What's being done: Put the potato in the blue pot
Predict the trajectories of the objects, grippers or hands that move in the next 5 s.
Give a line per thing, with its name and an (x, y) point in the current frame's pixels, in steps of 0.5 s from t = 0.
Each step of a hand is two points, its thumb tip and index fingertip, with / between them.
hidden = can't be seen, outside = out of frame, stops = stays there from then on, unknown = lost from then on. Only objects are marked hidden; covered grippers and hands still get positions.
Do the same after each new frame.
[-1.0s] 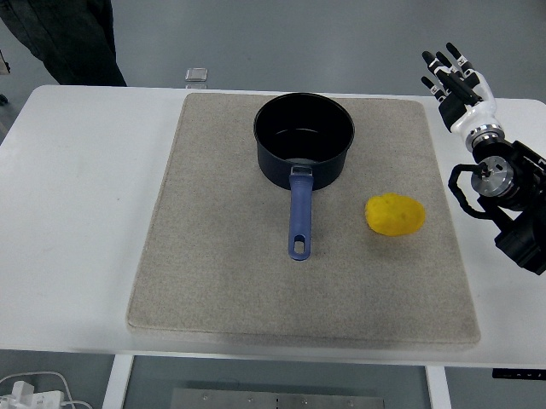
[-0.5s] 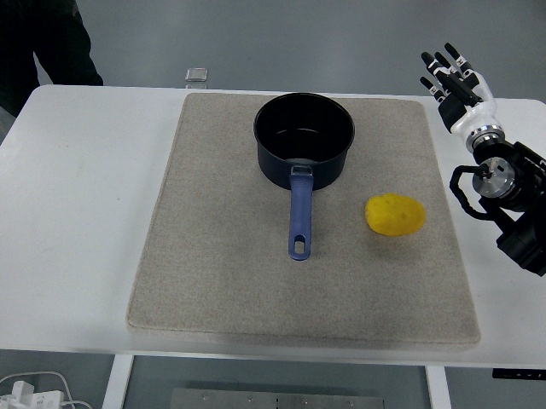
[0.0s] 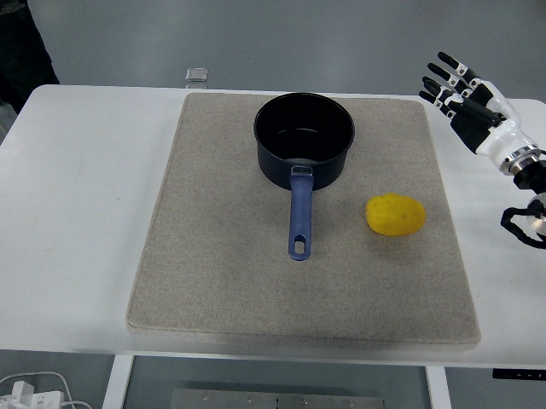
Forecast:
yellow potato: (395, 215) (395, 215) (395, 215) (395, 215) (395, 215) (395, 215) (395, 215) (394, 215) (393, 217) (394, 221) (394, 204)
black and white robot hand: (450, 104)/(439, 55) (480, 125)/(463, 62) (433, 166)/(433, 106) (403, 199)/(403, 138) (383, 222)/(381, 159) (381, 230)/(379, 168) (382, 235)/(379, 175) (383, 239)/(378, 183) (381, 241)/(373, 197) (379, 237)/(373, 205) (377, 216)/(373, 186)

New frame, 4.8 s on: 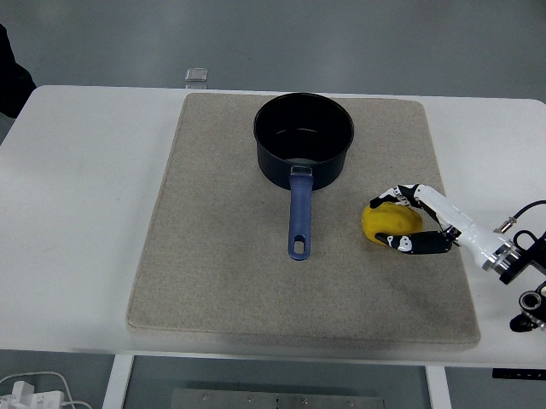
yellow potato: (392, 223) (396, 177) (390, 129) (337, 85) (281, 97) (280, 106) (302, 111) (309, 121) (310, 123) (292, 132) (288, 149)
black and white robot hand: (375, 236)/(371, 206) (379, 189)/(375, 159) (371, 141)/(368, 109) (317, 97)/(313, 66) (261, 109)/(256, 80) (260, 116)/(256, 89) (282, 120)/(281, 95) (289, 129)/(288, 105) (290, 131)/(289, 106) (289, 129)/(288, 89) (295, 101)/(307, 48)

